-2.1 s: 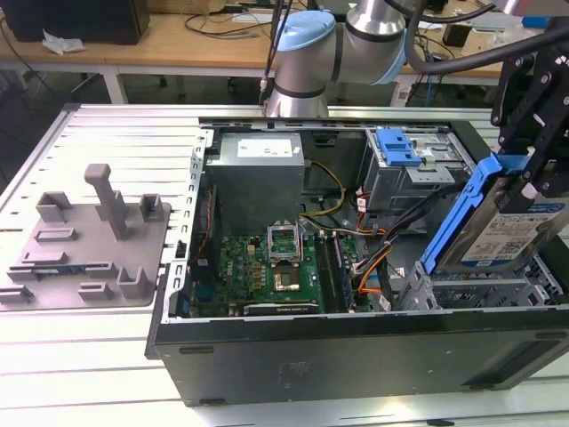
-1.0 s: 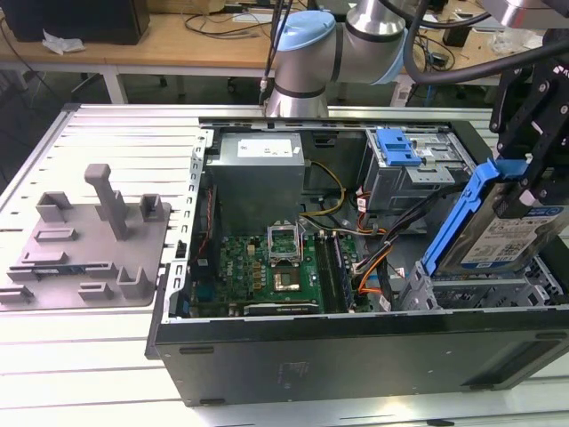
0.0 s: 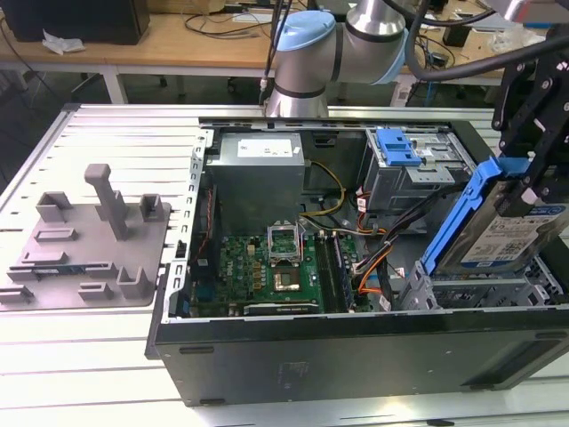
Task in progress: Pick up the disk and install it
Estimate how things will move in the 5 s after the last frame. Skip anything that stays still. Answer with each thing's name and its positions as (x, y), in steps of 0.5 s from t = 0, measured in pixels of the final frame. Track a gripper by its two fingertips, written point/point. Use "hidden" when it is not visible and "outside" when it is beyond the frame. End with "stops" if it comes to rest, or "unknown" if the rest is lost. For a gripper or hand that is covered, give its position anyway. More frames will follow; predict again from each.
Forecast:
hard disk in blue caddy: (503, 218) (504, 217) (505, 216) (506, 215) (506, 216) (504, 218) (503, 221) (502, 222) (501, 224) (501, 226) (499, 229)
gripper: (497, 183)/(511, 206) (499, 181)/(513, 204) (499, 181)/(513, 204) (499, 182)/(513, 205) (498, 183)/(512, 206) (497, 185)/(511, 208) (497, 187)/(510, 210) (496, 189)/(510, 212) (496, 192)/(509, 215) (495, 194)/(508, 217) (494, 197)/(506, 220)

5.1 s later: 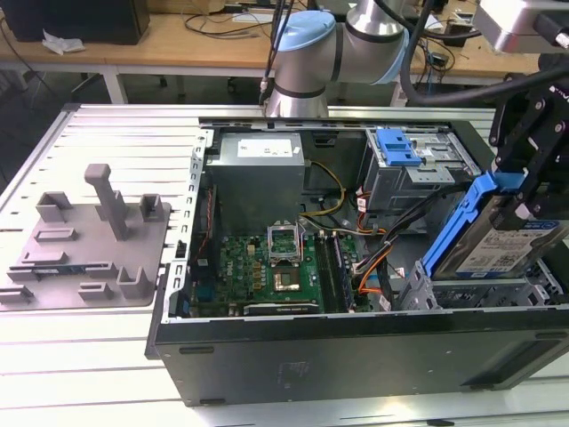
hard disk in blue caddy: (499, 230) (497, 232) (495, 235) (493, 238) (491, 242) (488, 245) (485, 249) (478, 258) (472, 268) (465, 280) (462, 285)
gripper: (493, 198)/(506, 221) (491, 201)/(504, 224) (489, 205)/(501, 228) (486, 210)/(497, 233) (483, 214)/(495, 236) (481, 217)/(492, 240) (479, 221)/(490, 243) (478, 221)/(489, 245) (477, 218)/(491, 247) (479, 214)/(493, 243) (479, 213)/(493, 242)

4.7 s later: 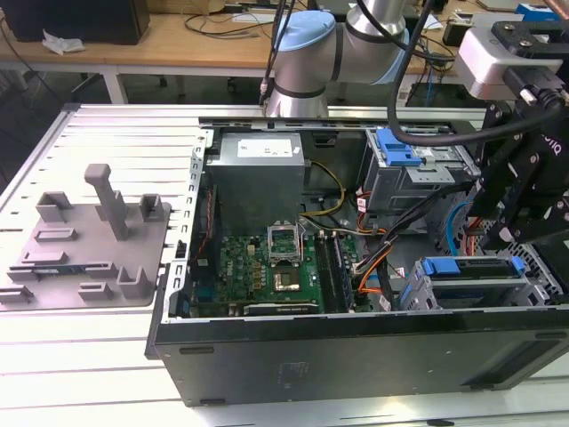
gripper: (479, 213)/(493, 242) (479, 213)/(493, 241) (479, 213)/(493, 241) (479, 212)/(493, 241) (478, 213)/(493, 241) (471, 202)/(486, 225) (466, 193)/(482, 213) (463, 183)/(478, 200) (495, 178)/(513, 195) (518, 181)/(538, 197) (521, 184)/(542, 198)

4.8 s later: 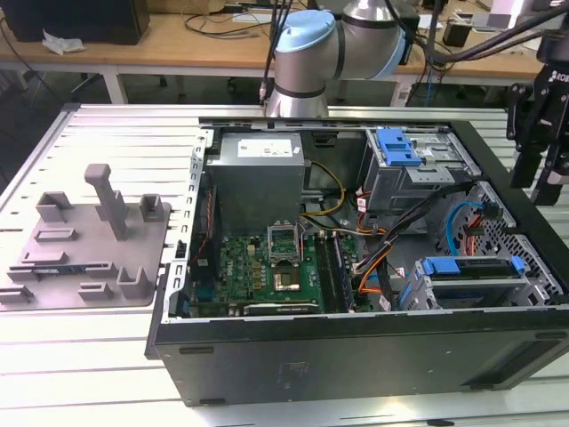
gripper: (521, 183)/(542, 198) (515, 183)/(535, 196) (513, 182)/(532, 196) (512, 183)/(529, 197) (511, 187)/(527, 200) (503, 186)/(518, 198) (495, 187)/(509, 198) (497, 193)/(505, 199) (490, 199)/(497, 205) (492, 201)/(499, 207) (493, 205)/(500, 210)

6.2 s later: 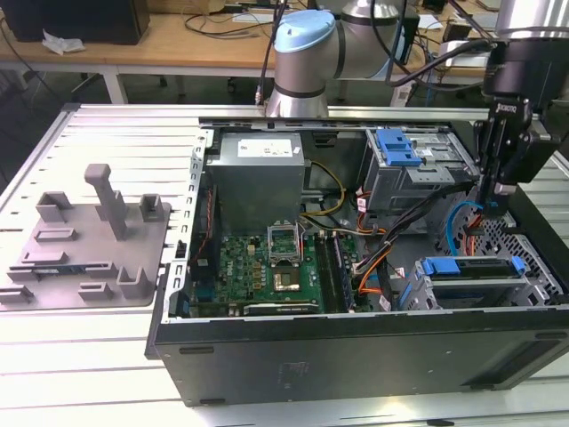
gripper: (489, 203)/(496, 209) (489, 205)/(497, 211) (491, 207)/(495, 210) (491, 208)/(494, 210) (491, 210)/(494, 213) (493, 215)/(496, 217) (496, 214)/(498, 216) (499, 214)/(502, 216) (496, 215)/(499, 218) (496, 218)/(498, 221) (497, 223)/(499, 227)

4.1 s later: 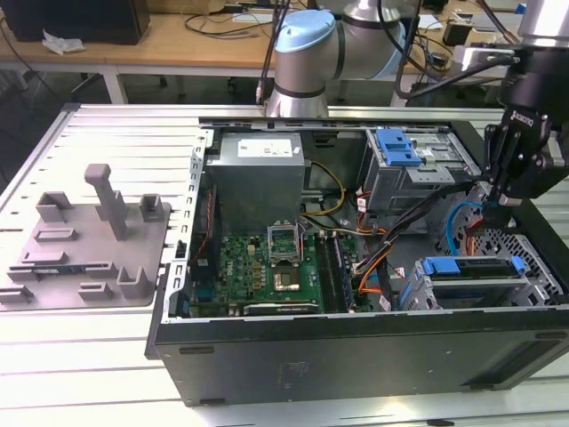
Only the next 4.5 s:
power cable with black connector: (478, 228) (478, 230) (479, 232) (479, 234) (480, 236) (480, 238) (480, 240) stops
gripper: (495, 214)/(498, 217) (496, 220)/(499, 223) (497, 224)/(499, 228) (496, 227)/(499, 230) (498, 231)/(501, 235) (499, 234)/(502, 238) (499, 237)/(503, 241) (497, 235)/(500, 239) (500, 240)/(503, 245) (500, 241)/(503, 245)

